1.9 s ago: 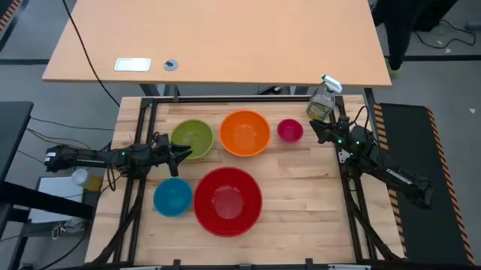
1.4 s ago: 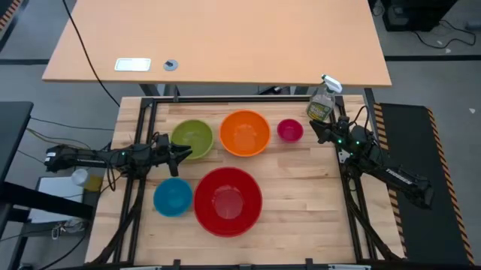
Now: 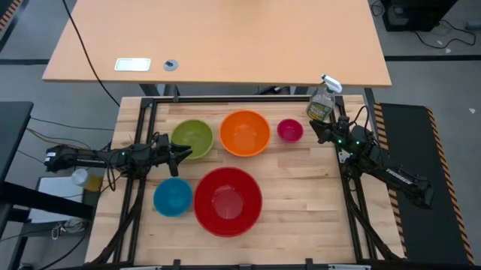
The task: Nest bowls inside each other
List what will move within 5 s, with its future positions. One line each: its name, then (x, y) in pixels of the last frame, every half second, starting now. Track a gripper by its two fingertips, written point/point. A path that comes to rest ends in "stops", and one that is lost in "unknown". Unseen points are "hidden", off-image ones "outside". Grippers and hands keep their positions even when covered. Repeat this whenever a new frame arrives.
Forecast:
robot's left gripper: (191, 148)/(192, 152) (191, 147)/(192, 151) (186, 136)/(186, 139) (181, 132)/(180, 133) (181, 130)/(179, 131) (183, 123)/(186, 124) (197, 119)/(200, 119) (207, 122)/(210, 124) (206, 119)/(212, 121) (207, 125)/(213, 127) (201, 131)/(207, 133)
robot's right gripper: (310, 121)/(313, 120) (310, 121)/(313, 120) (310, 121)/(313, 120) (315, 114)/(314, 116) (329, 102)/(326, 105) (309, 105)/(308, 107) (276, 115)/(278, 113) (263, 116)/(267, 111) (271, 121)/(279, 113) (267, 122)/(274, 116) (263, 129)/(268, 123)

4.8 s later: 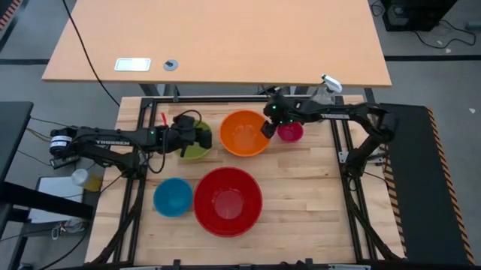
orange bowl: (245, 133) (250, 135) (245, 150) (240, 165) (231, 180) (231, 195) (229, 198) stops
robot's left gripper: (202, 128)/(209, 130) (202, 134)/(208, 136) (208, 135)/(213, 137) (197, 127)/(203, 129) (194, 121)/(200, 122) (193, 122)/(200, 123) (194, 123)/(200, 124) (193, 126)/(200, 127) (183, 135)/(190, 135) (170, 128)/(176, 128) (171, 131)/(176, 132)
robot's right gripper: (263, 127)/(270, 120) (265, 126)/(267, 124) (271, 122)/(272, 121) (260, 122)/(261, 122) (230, 153)/(230, 153) (224, 170)/(224, 170) (224, 175)/(223, 171) (225, 162)/(225, 155) (239, 137)/(241, 131) (244, 141)/(245, 135) (241, 143)/(242, 137)

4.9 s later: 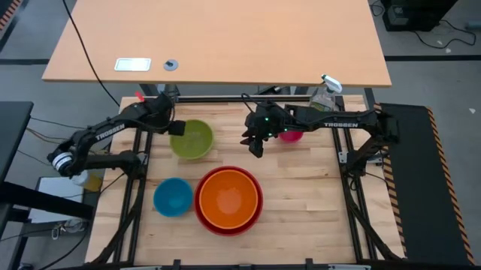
green bowl: (192, 140) (193, 140) (200, 144) (217, 154) (224, 183) (228, 195) stops
robot's left gripper: (169, 130)/(175, 131) (174, 136)/(178, 137) (184, 139)/(184, 139) (205, 144)/(205, 144) (222, 169)/(222, 169) (221, 176)/(222, 178) (209, 163)/(213, 173) (190, 162)/(193, 170) (192, 168)/(194, 175) (183, 165)/(186, 173) (181, 173)/(183, 180)
robot's right gripper: (241, 143)/(242, 137) (241, 143)/(242, 138) (246, 142)/(247, 136) (261, 133)/(263, 128) (261, 130)/(264, 125) (260, 131)/(262, 126) (259, 132)/(261, 127) (255, 131)/(258, 127) (249, 146)/(249, 141) (231, 172)/(230, 165) (222, 176)/(222, 169)

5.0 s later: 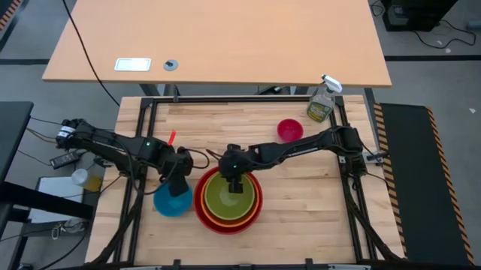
blue bowl: (173, 197) (173, 197) (173, 197) (173, 197) (174, 198) (174, 198) (181, 194) (207, 196) (234, 198) stops
robot's left gripper: (181, 173)/(183, 180) (177, 173)/(179, 180) (178, 171)/(179, 179) (177, 173)/(177, 181) (175, 176)/(175, 181) (179, 178)/(179, 178) (178, 178)/(178, 178) (214, 173)/(214, 173) (229, 181)/(230, 183) (224, 168)/(226, 178) (206, 151)/(209, 158)
robot's right gripper: (222, 176)/(222, 169) (221, 173)/(222, 166) (225, 173)/(227, 166) (236, 150)/(238, 143) (237, 150)/(240, 142) (247, 149)/(249, 142) (247, 150)/(249, 143) (252, 146)/(255, 139) (255, 142)/(258, 135) (257, 144)/(260, 137) (273, 145)/(278, 140)

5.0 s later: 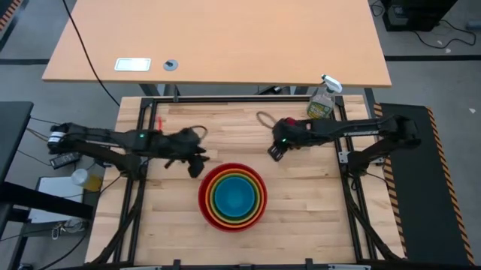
small pink bowl: (290, 130) (290, 130) (290, 130) (289, 131) (280, 139) (257, 158) (235, 176) (232, 186) (233, 193) (234, 198) (235, 196)
robot's left gripper: (206, 151)/(209, 158) (199, 143)/(203, 147) (199, 143)/(203, 147) (199, 143)/(203, 147) (199, 144)/(203, 147) (197, 140)/(201, 145) (194, 141)/(198, 146) (194, 146)/(199, 150) stops
robot's right gripper: (273, 145)/(278, 140) (301, 138)/(307, 138) (295, 136)/(303, 137) (294, 135)/(299, 136) (288, 135)/(289, 136) (258, 130)/(258, 130) (231, 160)/(231, 160) (230, 184)/(230, 184) (229, 186)/(229, 185) (232, 188)/(232, 186) (234, 187)/(235, 180)

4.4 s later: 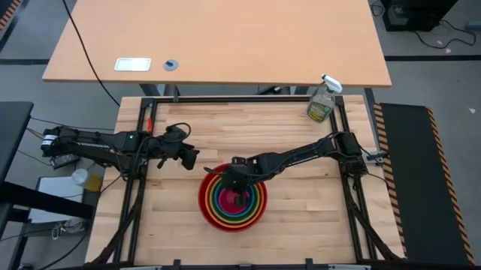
robot's left gripper: (195, 147)/(199, 151) (195, 147)/(199, 151) (195, 147)/(199, 151) (193, 145)/(197, 149) (180, 134)/(184, 137) (179, 129)/(183, 133) (188, 135)/(191, 137) (187, 141)/(189, 142) (190, 142)/(190, 143) (191, 147)/(192, 149) (191, 147)/(192, 150)
robot's right gripper: (230, 188)/(230, 186) (234, 188)/(234, 182) (236, 177)/(237, 168) (244, 158)/(247, 149) (258, 134)/(262, 128) (297, 112)/(299, 110) (305, 118)/(307, 117) (304, 123)/(306, 123) (308, 117)/(307, 116) (304, 120)/(305, 120) (303, 122)/(305, 121)

